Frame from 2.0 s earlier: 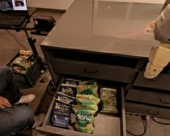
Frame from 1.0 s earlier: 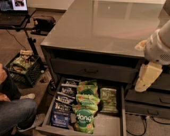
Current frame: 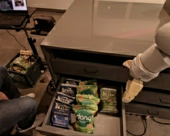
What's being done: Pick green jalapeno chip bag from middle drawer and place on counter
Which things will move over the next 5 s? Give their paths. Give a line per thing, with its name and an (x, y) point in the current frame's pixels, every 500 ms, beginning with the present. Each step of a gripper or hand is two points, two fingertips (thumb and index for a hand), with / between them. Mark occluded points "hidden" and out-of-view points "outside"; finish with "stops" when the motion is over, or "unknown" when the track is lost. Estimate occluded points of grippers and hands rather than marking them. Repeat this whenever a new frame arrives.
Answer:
robot gripper: (125, 101)/(123, 64) (123, 106)/(123, 71) (121, 112)/(122, 78) (119, 115)/(121, 83) (118, 116)/(121, 84) (115, 118)/(117, 88) (110, 121)/(113, 93) (111, 122)/(114, 95) (112, 123)/(116, 96) (112, 121)/(117, 96) (112, 119)/(117, 95)
human hand on the right: outside outside outside outside outside (1, 69)/(4, 73) outside outside outside (0, 65)/(2, 68) (0, 62)/(2, 65)

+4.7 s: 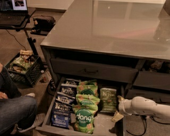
green jalapeno Kettle chip bag: (109, 100) (109, 100) (109, 100) (109, 100) (109, 100) (109, 99) (110, 98) (110, 98) (110, 99) (111, 99) (112, 100)
robot gripper: (113, 121)/(118, 96) (112, 118)/(117, 95) (110, 116)/(115, 94) (109, 115)/(114, 94) (109, 112)/(113, 97) (109, 109)/(112, 101) (109, 108)/(111, 102) (109, 108)/(111, 102) (109, 109)/(112, 102) (109, 109)/(112, 101) (109, 110)/(113, 101)
human hand on the right: (0, 64)/(2, 67) (0, 61)/(2, 64) (0, 59)/(4, 63) (0, 63)/(4, 67) (1, 53)/(3, 51) (2, 38)/(4, 31) outside outside outside outside outside

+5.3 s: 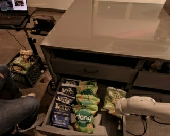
green jalapeno Kettle chip bag: (114, 102) (116, 100) (117, 97) (114, 87) (115, 84) (117, 85) (118, 86) (120, 88) (120, 84) (121, 78) (122, 66)
robot gripper: (110, 112)/(114, 102) (112, 111)/(116, 101) (112, 109)/(116, 99) (109, 97)/(113, 88) (110, 94)/(114, 85) (111, 97)/(116, 86) (112, 98)/(116, 87) (114, 100)/(118, 89) (114, 97)/(118, 86) (115, 92)/(119, 80) (116, 80)/(120, 69)

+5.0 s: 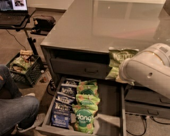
green jalapeno Kettle chip bag: (122, 66) (123, 63) (125, 53) (125, 42) (120, 35) (114, 30) (109, 28) (104, 31) (102, 31) stops
robot gripper: (116, 80)/(120, 69) (117, 78)/(121, 66) (119, 69)/(123, 57) (119, 58)/(123, 46) (117, 50)/(120, 37) (113, 45)/(115, 33) (109, 42)/(110, 31) (105, 43)/(106, 32) (103, 43)/(104, 32) stops

